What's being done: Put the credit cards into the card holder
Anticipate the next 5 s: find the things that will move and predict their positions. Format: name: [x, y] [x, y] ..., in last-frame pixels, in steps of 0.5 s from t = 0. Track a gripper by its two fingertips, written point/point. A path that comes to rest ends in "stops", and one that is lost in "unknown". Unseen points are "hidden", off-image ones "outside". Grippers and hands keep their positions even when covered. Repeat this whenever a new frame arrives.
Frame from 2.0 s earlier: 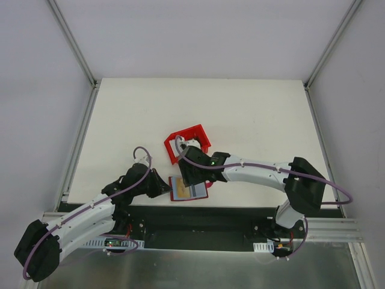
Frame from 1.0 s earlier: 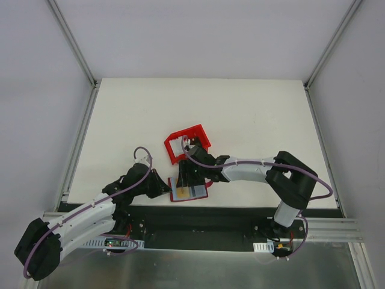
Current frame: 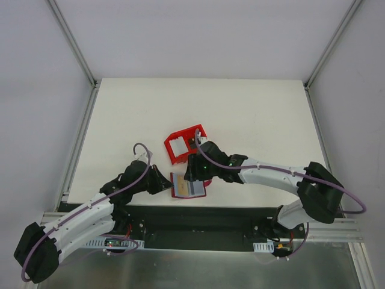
red card holder: [188, 185] [195, 185] [199, 185] [193, 189] stops
robot's left gripper: [173, 184]/[173, 184] [187, 179]/[187, 178] [186, 184]/[186, 184] [176, 190]/[176, 190] stops
robot's right gripper: [185, 178]/[194, 176] [204, 184]/[207, 183] [213, 172]/[218, 172] [200, 183]/[207, 183] [196, 186]/[203, 185] [191, 185]/[197, 185] [181, 189]/[187, 188] [182, 180]/[189, 178] [194, 187]/[202, 186] [196, 186]/[205, 185] [188, 189]/[196, 188]

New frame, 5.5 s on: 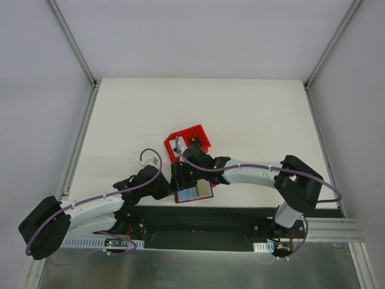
red card holder: [193, 189] [192, 189] [190, 185] stops
gold credit card: [202, 187] [201, 187] [198, 183] stops
gold credit card: hidden hidden hidden hidden hidden [183, 141] [188, 137] [191, 144] [191, 164] [192, 182] [190, 182]
robot's left gripper: [176, 191]/[176, 191] [175, 191]/[175, 191] [173, 190]/[174, 190] stops
robot's right gripper: [168, 191]/[175, 189] [182, 171]/[190, 169] [181, 142]/[191, 141] [179, 146]/[189, 144] [179, 146]/[186, 145] [181, 144]/[184, 143] [188, 134]/[188, 134] [200, 144]/[200, 144] [197, 177]/[197, 177] [195, 181]/[195, 181] [194, 180]/[194, 180]

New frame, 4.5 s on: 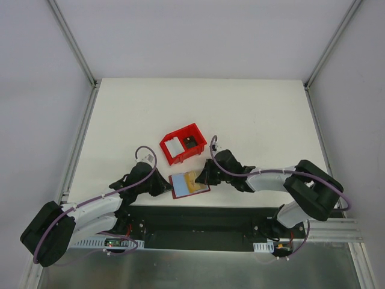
gold credit card: [192, 182] [190, 182] [190, 181] [188, 182] [186, 183] [182, 185] [182, 186] [181, 186] [181, 186] [184, 185] [188, 184]
robot's right gripper: [196, 181]/[196, 181] [194, 181]/[194, 181] [194, 180]/[194, 180] [191, 182]/[192, 182] [188, 180]/[194, 180] [182, 183]/[187, 183] [183, 184]/[189, 183] [181, 182]/[188, 179] [176, 188]/[184, 185] [174, 189]/[183, 185] [179, 187]/[182, 186]

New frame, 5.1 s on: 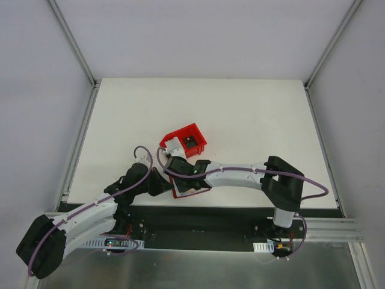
gold credit card: hidden hidden hidden hidden hidden hidden hidden hidden [180, 140] [188, 134] [189, 165]
robot's right gripper: [181, 186]/[182, 185] [192, 179]/[192, 178] [199, 177]/[208, 174] [187, 163]/[196, 161] [176, 140]/[187, 138] [172, 147]/[184, 145] [174, 147]/[182, 146] [177, 144]/[180, 144] [181, 138]/[181, 138] [190, 130]/[190, 130] [194, 167]/[194, 167]

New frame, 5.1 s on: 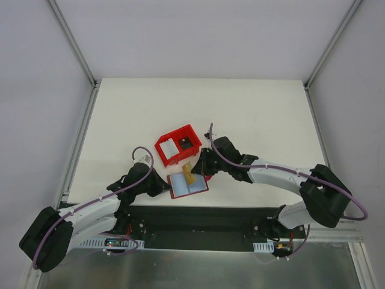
red card holder: [188, 183] [188, 183] [188, 183] [188, 184] [188, 185] [188, 185] [187, 185] [187, 184] [191, 182] [196, 180] [197, 181]
gold credit card: [189, 173] [189, 182] [186, 183] [184, 184] [182, 185] [179, 186] [178, 186] [178, 185] [181, 182] hidden hidden
robot's left gripper: [171, 187]/[171, 187] [171, 187]/[171, 187] [171, 187]/[171, 187] [171, 187]/[171, 187] [171, 187]/[171, 187] [171, 187]/[171, 187] [170, 188]/[170, 187] [170, 186]/[170, 186] [175, 182]/[175, 182] [187, 175]/[189, 175] [197, 179]/[205, 177]
robot's right gripper: [192, 171]/[192, 171] [193, 179]/[193, 179] [190, 181]/[190, 181] [186, 183]/[187, 183] [183, 183]/[190, 182] [175, 187]/[182, 186] [187, 176]/[197, 174] [208, 179]/[215, 178] [210, 179]/[210, 179] stops

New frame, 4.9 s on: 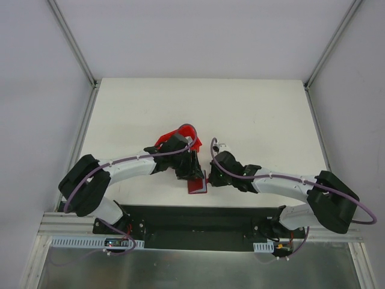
robot's left gripper: [196, 179]/[204, 177] [198, 180]/[205, 178] [193, 180]/[200, 178] [180, 179]/[188, 178] [183, 180]/[187, 179] [185, 180]/[188, 179] stops
robot's right gripper: [209, 180]/[209, 180] [207, 181]/[207, 181] [199, 180]/[199, 180] [196, 180]/[196, 180] [195, 180]/[196, 180] [194, 172]/[199, 171] [206, 175]/[207, 175] [200, 177]/[201, 177] [196, 176]/[197, 176] stops

